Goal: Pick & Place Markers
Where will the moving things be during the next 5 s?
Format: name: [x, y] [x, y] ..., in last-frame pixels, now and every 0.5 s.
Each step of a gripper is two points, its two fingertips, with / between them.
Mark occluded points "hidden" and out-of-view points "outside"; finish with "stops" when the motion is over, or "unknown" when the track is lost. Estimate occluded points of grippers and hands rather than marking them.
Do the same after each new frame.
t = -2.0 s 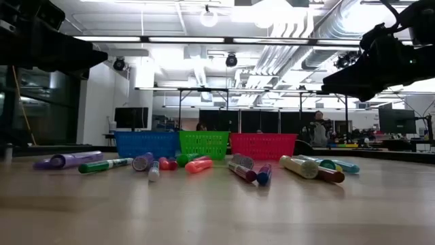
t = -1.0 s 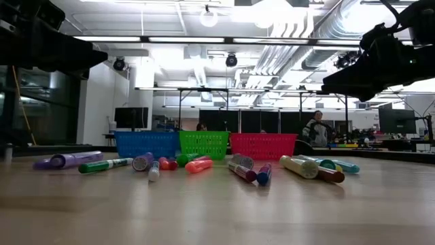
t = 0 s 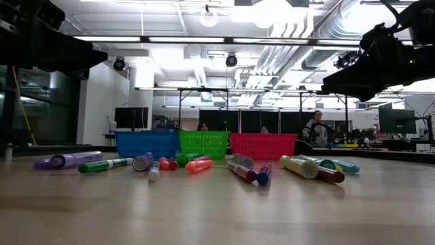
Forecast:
robot's right gripper: [322, 83]/[321, 90] [322, 83]/[321, 90] [322, 83]/[321, 90] [325, 79]/[322, 89] [327, 79]/[329, 89] [335, 88]/[345, 95] [324, 115]/[343, 123] [333, 120]/[355, 118] [342, 145]/[367, 145] [334, 161]/[360, 162] [344, 180]/[370, 178]

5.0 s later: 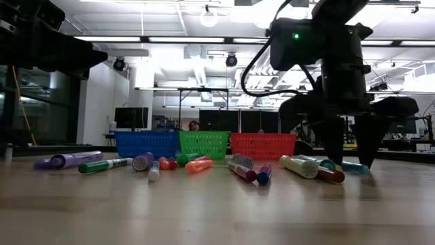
light blue highlighter: [349, 166] [349, 166] [354, 166] [358, 166] [335, 147] [298, 118] [273, 104] [264, 112] [260, 126] hidden hidden
robot's right gripper: [344, 180]/[370, 178] [349, 181]/[373, 178] [355, 180]/[366, 179] [360, 180]/[363, 180] [347, 159]/[350, 158] [292, 113]/[293, 113] [276, 107]/[276, 107] [265, 110]/[265, 110] [262, 130]/[261, 130] [263, 141]/[262, 141] [263, 141]/[261, 141]

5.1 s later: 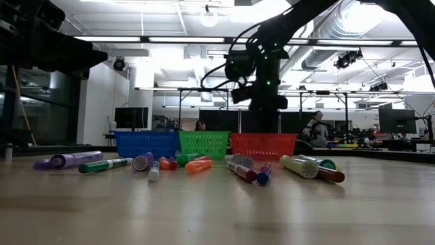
yellow highlighter: [329, 165] [329, 165] [329, 165] [329, 165] [329, 165] [327, 165] [324, 165] [330, 166] [345, 166] [357, 164] [338, 136]
robot's right gripper: [263, 141]/[261, 140] [273, 115]/[280, 116] [327, 133]/[339, 134] [334, 152]/[349, 155] [331, 154]/[348, 158] [316, 164]/[336, 167] [322, 170]/[344, 171] [331, 173]/[347, 173] [342, 174]/[345, 174] [343, 169]/[346, 169] [329, 140]/[331, 141]

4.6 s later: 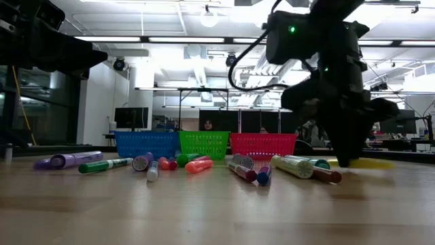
yellow highlighter: [359, 164] [332, 129] [307, 100] [287, 86] [267, 99] [264, 125] hidden hidden hidden hidden hidden
brown Crayola marker: [317, 172] [323, 172] [327, 172] stops
robot's right gripper: [344, 165]/[347, 165] [322, 131]/[324, 132] [297, 100]/[298, 101] [278, 85]/[279, 86] [261, 101]/[262, 101] [262, 128]/[261, 129] [261, 141]/[260, 141] [262, 146]/[261, 146] [258, 138]/[258, 138] [278, 119]/[284, 119] [289, 127]/[299, 127]

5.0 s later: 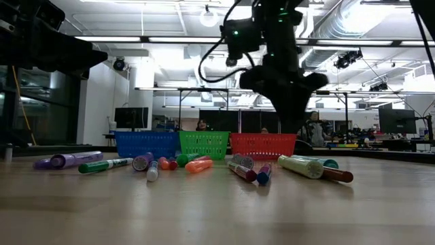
thick teal marker: [316, 163] [316, 163] [316, 163] [316, 163] [318, 163] [322, 163] [328, 155] [287, 114] [245, 94] [224, 111] [215, 122]
thick pale yellow marker: [301, 167] [301, 167] [301, 167] [301, 167] [302, 167] [302, 167] [306, 167] [305, 167] [312, 167] [311, 167] [307, 167]
brown Crayola marker: [327, 172] [327, 172] [327, 172] [327, 172] [328, 172] [329, 172] [337, 172] [352, 173] [369, 173] [382, 172] [391, 172]
robot's right gripper: [289, 127]/[299, 127] [297, 148]/[310, 149] [291, 154]/[305, 155] [294, 159]/[309, 158] [293, 170]/[308, 170] [297, 174]/[310, 175] [297, 166]/[303, 166] [264, 113]/[268, 114] [227, 88]/[230, 90] [212, 106]/[216, 108] [208, 119]/[213, 121]

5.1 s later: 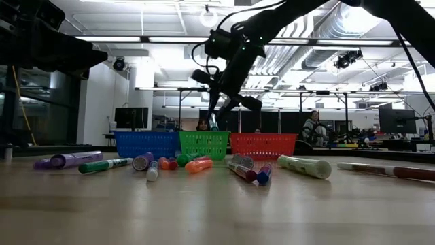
brown Crayola marker: [393, 171] [399, 171] [405, 169] [412, 169] [417, 168] [427, 167] [434, 166] stops
robot's right gripper: [208, 120]/[213, 122] [211, 121]/[219, 125] [211, 107]/[220, 111] [246, 103]/[255, 106] [271, 102]/[275, 103] [283, 94]/[289, 94] [295, 91]/[302, 91] [378, 118]/[385, 117] [432, 140]/outside [427, 157]/outside [429, 177]/outside

